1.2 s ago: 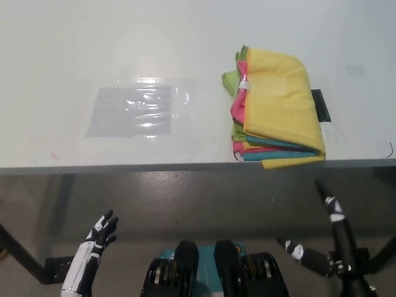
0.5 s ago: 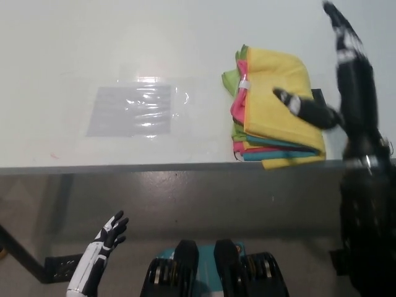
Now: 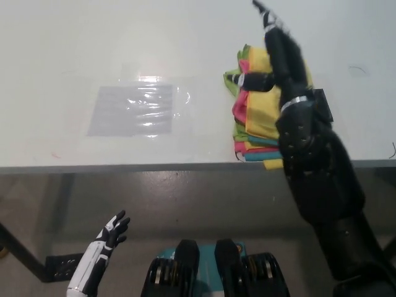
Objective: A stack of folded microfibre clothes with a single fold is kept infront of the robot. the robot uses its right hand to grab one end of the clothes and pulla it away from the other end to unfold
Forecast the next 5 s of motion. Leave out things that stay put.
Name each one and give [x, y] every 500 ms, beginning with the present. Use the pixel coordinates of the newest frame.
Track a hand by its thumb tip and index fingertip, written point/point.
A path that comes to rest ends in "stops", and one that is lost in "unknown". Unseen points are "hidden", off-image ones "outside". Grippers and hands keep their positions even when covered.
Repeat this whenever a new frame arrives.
stack of colourful microfibre cloths: [277, 108] [278, 108] [278, 108] [279, 112] [282, 115] [302, 120] [317, 137] [319, 141] stops
left robot hand: [124, 225]/[124, 211] [124, 226]/[124, 212] [123, 228]/[126, 210] [122, 224]/[126, 205] [122, 234]/[125, 214] [122, 236]/[124, 215] [121, 240]/[122, 219] [121, 241]/[121, 220] [120, 234]/[121, 212] [119, 230]/[121, 208] [118, 234]/[121, 213]
right robot hand: [226, 76]/[254, 1] [225, 126]/[248, 71] [228, 118]/[258, 64] [254, 93]/[261, 77] [271, 94]/[273, 88] [351, 74]/[359, 57] outside outside outside [264, 255]/[304, 181] [264, 282]/[297, 219]

